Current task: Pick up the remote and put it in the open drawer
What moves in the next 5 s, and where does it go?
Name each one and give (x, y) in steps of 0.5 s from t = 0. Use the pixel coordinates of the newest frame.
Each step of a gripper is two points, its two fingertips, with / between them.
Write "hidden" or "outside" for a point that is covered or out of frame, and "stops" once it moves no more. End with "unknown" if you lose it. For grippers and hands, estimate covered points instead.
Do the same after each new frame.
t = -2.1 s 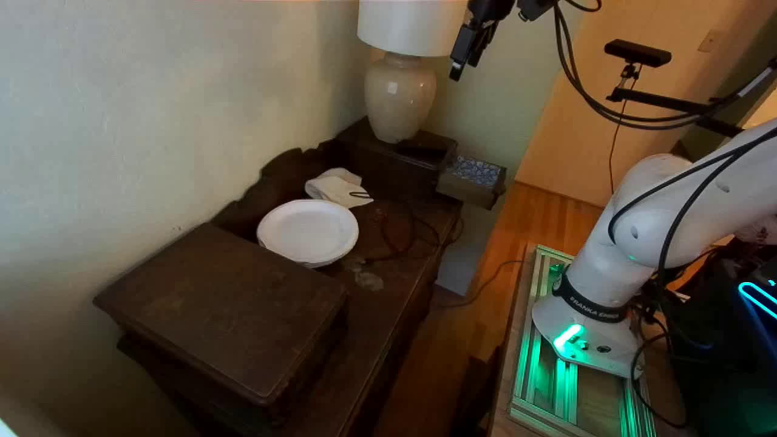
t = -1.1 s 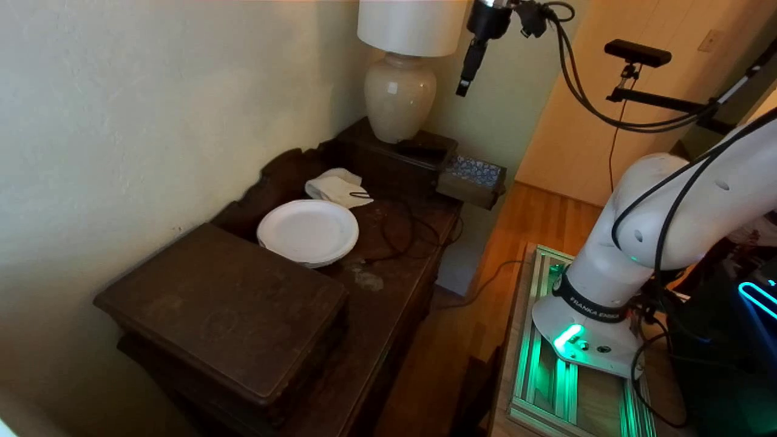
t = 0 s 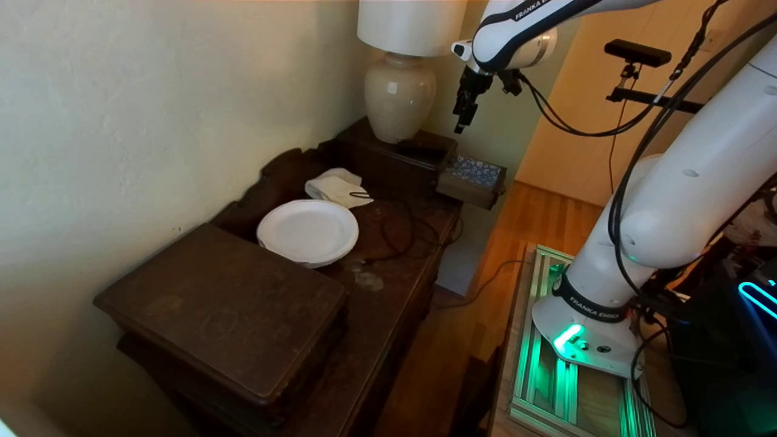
gripper: (457, 113)/(458, 131) (452, 118)/(453, 134) (448, 122)/(450, 137) (444, 127)/(449, 141) (436, 134)/(441, 147) (429, 137)/(435, 149) stops

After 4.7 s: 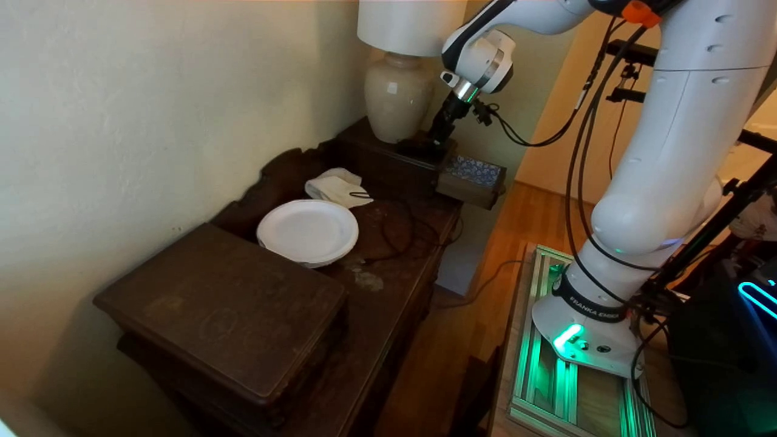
black remote control: (420, 152) (422, 153) (424, 153) (429, 155) (451, 162) (473, 173) (486, 177) (491, 173) (480, 160) (473, 165) (465, 169)
gripper: (430, 138)/(432, 149) (430, 139)/(431, 151) (431, 144)/(432, 152) (441, 148)/(441, 155) (462, 158)/(460, 164) (485, 167)/(481, 173) (498, 175)/(492, 179) (504, 171)/(498, 175) (492, 155)/(488, 162) (479, 164)/(475, 171) (473, 165)/(469, 172)

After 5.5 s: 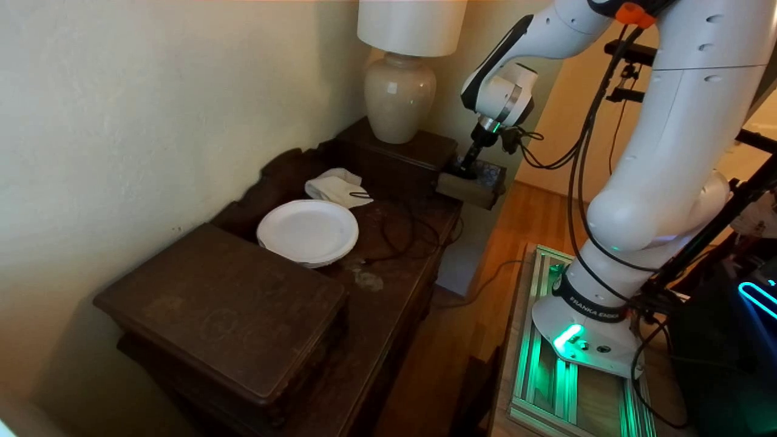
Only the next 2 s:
gripper: (465, 167)/(461, 174) (464, 160)/(459, 171) (478, 157)/(474, 167) (491, 153)/(489, 161) (493, 153)/(491, 160)

